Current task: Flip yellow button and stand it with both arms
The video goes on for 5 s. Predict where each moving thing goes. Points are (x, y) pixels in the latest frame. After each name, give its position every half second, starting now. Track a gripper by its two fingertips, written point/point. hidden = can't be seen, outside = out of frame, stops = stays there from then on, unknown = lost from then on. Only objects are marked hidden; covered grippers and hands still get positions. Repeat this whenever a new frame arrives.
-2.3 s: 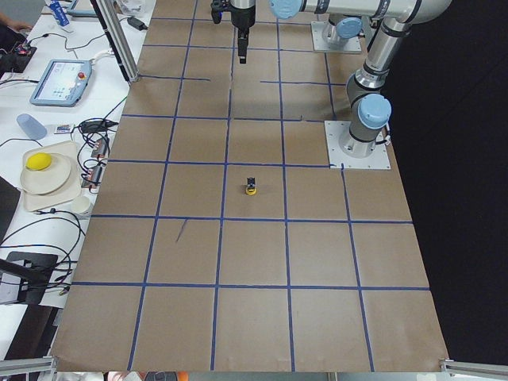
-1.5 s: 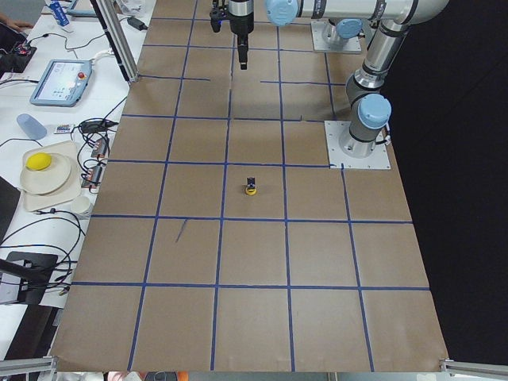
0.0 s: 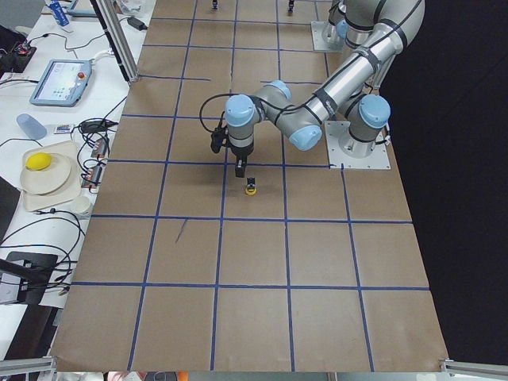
yellow push button with black body: (251, 187) (251, 187) (251, 187) (251, 184) (249, 155) (247, 125) hidden hidden hidden hidden hidden
robot's left gripper: (243, 176)/(246, 155) (246, 191)/(248, 171) (249, 191)/(250, 174) (249, 188)/(250, 178) (253, 173)/(254, 164) (246, 121)/(248, 111) (249, 67)/(251, 57) (250, 31)/(251, 20) (250, 9)/outside (250, 2)/outside outside

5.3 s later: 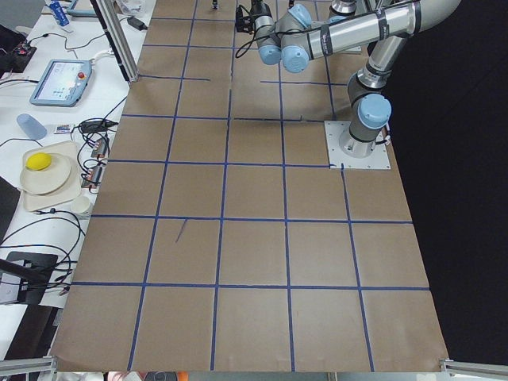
robot's left gripper: outside outside outside outside outside (253, 1)/outside (255, 23)/outside (253, 53)/(251, 30) (245, 69)/(245, 49) (234, 62)/(237, 46) (234, 63)/(236, 48)
robot's right gripper: outside outside outside outside outside outside outside outside outside outside/(256, 0) outside

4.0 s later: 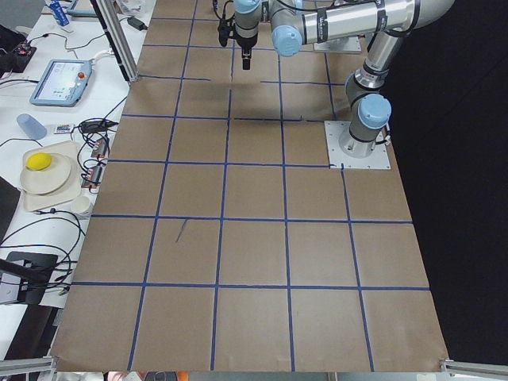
robot's left gripper: (246, 69)/(246, 49) (234, 62)/(237, 46) (234, 63)/(236, 49) (234, 63)/(235, 47) (235, 63)/(235, 47) (235, 64)/(235, 48) (235, 62)/(235, 46) (237, 58)/(237, 42) (241, 57)/(243, 41) stops
robot's right gripper: outside outside outside outside outside outside/(251, 1) outside outside outside outside outside

